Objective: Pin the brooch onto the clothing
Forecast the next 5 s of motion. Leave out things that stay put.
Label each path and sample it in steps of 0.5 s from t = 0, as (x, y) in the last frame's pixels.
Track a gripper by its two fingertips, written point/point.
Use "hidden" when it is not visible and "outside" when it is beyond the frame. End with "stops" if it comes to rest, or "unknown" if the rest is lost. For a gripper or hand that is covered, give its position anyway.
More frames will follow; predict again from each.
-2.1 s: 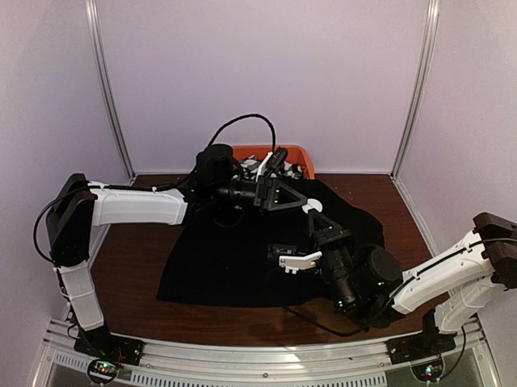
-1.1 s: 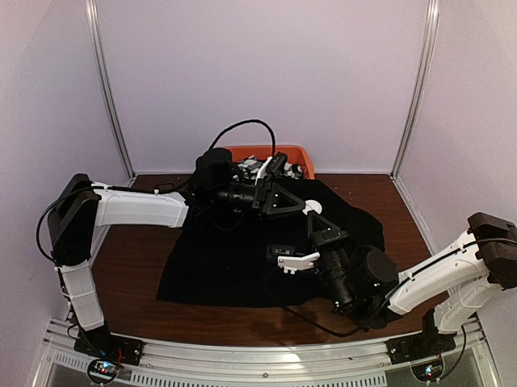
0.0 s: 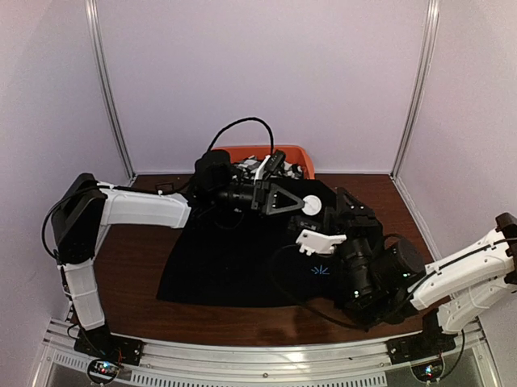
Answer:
white round brooch: (312, 205) (304, 204) (298, 196) (294, 204) (293, 205) (293, 205) (293, 205) (292, 206) (289, 210) (286, 213) (285, 215)
robot's left gripper: (303, 204)/(303, 204) (296, 203)/(296, 203) (291, 195)/(291, 195) (285, 204)/(285, 205) (285, 203)/(285, 203) (285, 203)/(285, 203) (285, 204)/(285, 204) (285, 203)/(285, 206) (277, 198)/(279, 208) (280, 207)/(281, 219) (282, 209)/(283, 216)
robot's right gripper: (328, 208)/(341, 190) (351, 166)/(375, 151) (300, 191)/(312, 185) (299, 188)/(305, 186) (298, 200)/(300, 199) (299, 199)/(301, 198) (299, 201)/(299, 201) (299, 201)/(299, 201) (295, 209)/(295, 209) (291, 210)/(291, 210) (290, 211)/(290, 211)

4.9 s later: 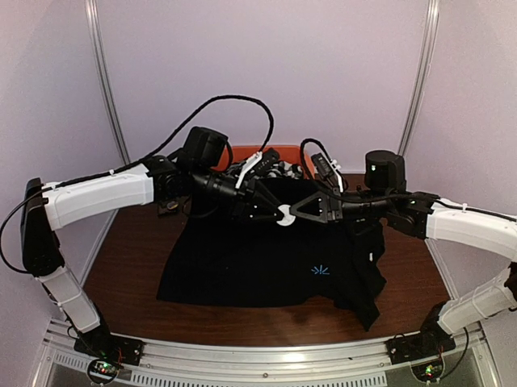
white round brooch: (285, 214) (285, 217) (288, 214) (298, 196) (317, 183) (322, 194) (306, 208) (281, 228) (270, 235) (267, 238) (249, 249)
robot's left gripper: (281, 208)/(282, 217) (283, 214)/(284, 218) (283, 208)/(284, 218) (228, 128)/(244, 145) (195, 176)/(219, 181) (227, 219)/(246, 240) (194, 247)/(209, 270) (193, 257)/(205, 272) (198, 268)/(206, 279) (202, 271)/(204, 274) (205, 267)/(205, 267)
robot's right gripper: (290, 211)/(290, 211) (288, 215)/(288, 215) (288, 218)/(288, 218) (296, 208)/(296, 208) (320, 176)/(320, 176) (329, 187)/(329, 187) (308, 206)/(308, 206) (279, 230)/(279, 230) (273, 232)/(273, 232) (270, 235)/(270, 235) (253, 244)/(253, 244)

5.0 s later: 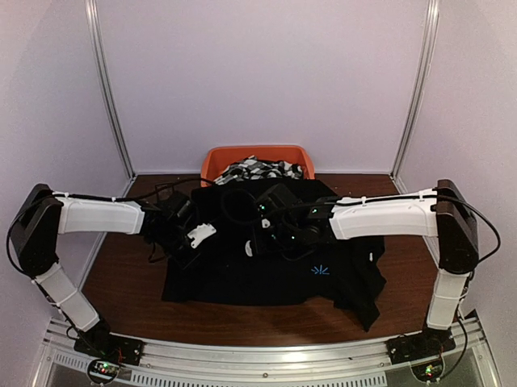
white round brooch: (250, 248) (239, 254) (229, 261) (227, 264) (226, 266) (225, 268) (224, 267) (223, 267) (224, 265) (225, 258) hidden
robot's left gripper: (204, 268)/(205, 268) (208, 265)/(208, 265) (211, 266)/(211, 266) stops
robot's right gripper: (254, 244)/(254, 244) (238, 259)/(238, 259) (232, 258)/(232, 258) (231, 258)/(231, 258) (231, 259)/(231, 259) (230, 265)/(230, 265) (228, 265)/(228, 265) (226, 265)/(226, 265) (226, 262)/(226, 262) (232, 255)/(232, 255) (226, 254)/(226, 254)

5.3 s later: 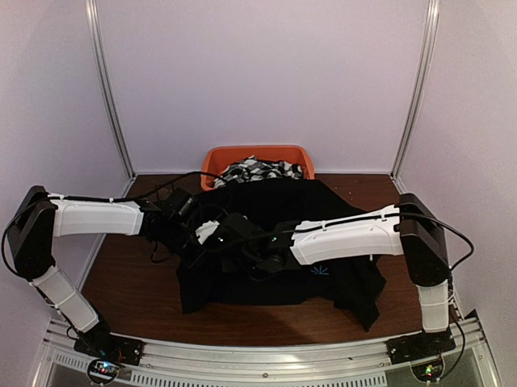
robot's right gripper: (230, 256)/(230, 256) (231, 259)/(231, 259) (227, 259)/(227, 259) (226, 263)/(226, 263) (228, 267)/(228, 267) (221, 263)/(221, 263) (224, 252)/(224, 252) (231, 255)/(231, 255) (229, 258)/(229, 258) (226, 260)/(226, 260) (224, 262)/(224, 262)

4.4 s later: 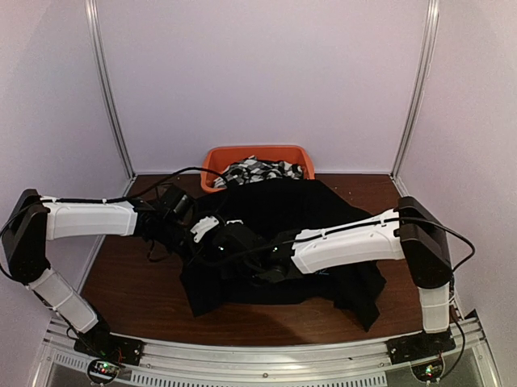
white round brooch: hidden hidden hidden hidden hidden hidden hidden hidden (209, 270) (210, 272) (221, 276)
robot's left gripper: (215, 263)/(215, 264) (215, 264)/(215, 264) (213, 264)/(213, 264) (211, 266)/(211, 267) (210, 267)/(210, 267) (210, 268)/(210, 269) (208, 264)/(208, 264) (203, 261)/(203, 261) (203, 262)/(204, 262) (201, 262)/(204, 265) (200, 235)/(213, 247)
robot's right gripper: (226, 259)/(226, 259) (224, 262)/(224, 262) (222, 264)/(222, 264) (220, 267)/(220, 267) (220, 269)/(220, 269) (219, 270)/(219, 270) (217, 265)/(217, 265) (214, 264)/(214, 264) (208, 268)/(208, 268) (210, 270)/(210, 270) (229, 280)/(229, 280)

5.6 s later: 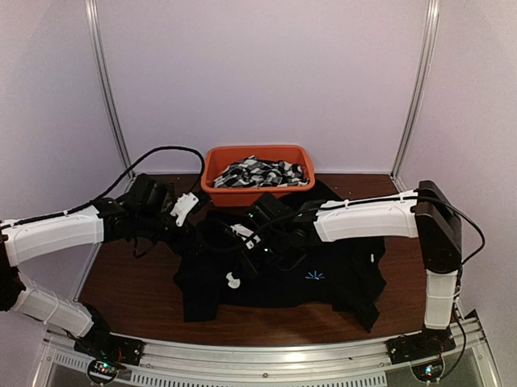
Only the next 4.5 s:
robot's left gripper: (192, 228)/(212, 247) (198, 230)/(213, 251) (214, 255)/(221, 273) (214, 251)/(223, 267) (210, 255)/(219, 269) (214, 250)/(222, 266) (226, 258)/(227, 273) (231, 263)/(230, 275) (221, 264)/(232, 278) (214, 250)/(232, 267)

